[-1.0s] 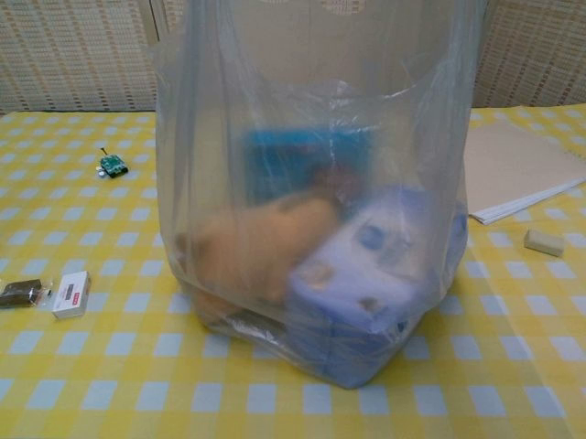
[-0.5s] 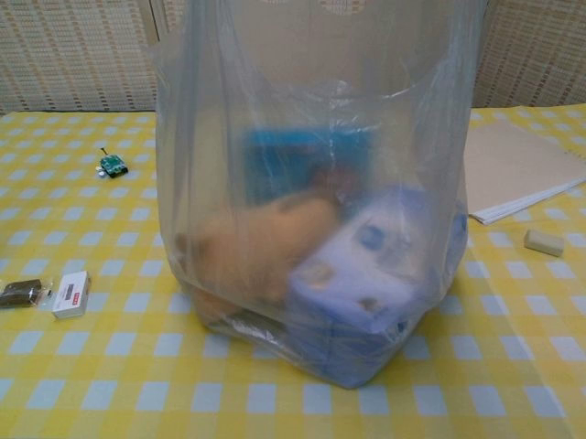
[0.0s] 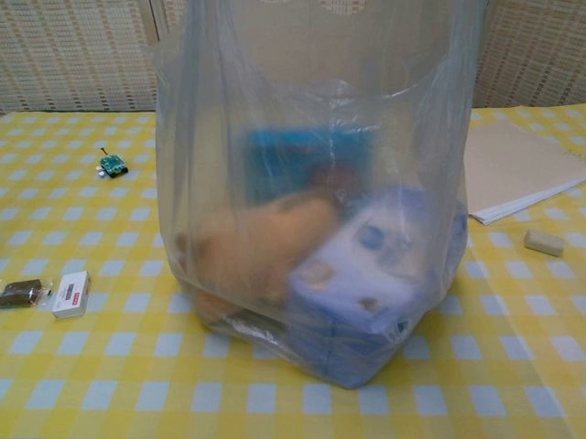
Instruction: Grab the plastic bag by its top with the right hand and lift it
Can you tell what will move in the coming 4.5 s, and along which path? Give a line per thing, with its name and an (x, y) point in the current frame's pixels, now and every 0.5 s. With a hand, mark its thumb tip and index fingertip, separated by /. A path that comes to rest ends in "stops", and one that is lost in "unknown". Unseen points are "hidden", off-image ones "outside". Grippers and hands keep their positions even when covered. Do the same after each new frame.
translucent plastic bag with items: (318, 186) (318, 186) (318, 186) (316, 189) (315, 194) (310, 193) (302, 191) (296, 187) (284, 158) (259, 123)
black five-fingered robot hand: outside outside (462, 0)/(353, 0) (348, 1)/(281, 0) (258, 13)/(212, 0) (233, 13)/(194, 0) outside outside outside outside

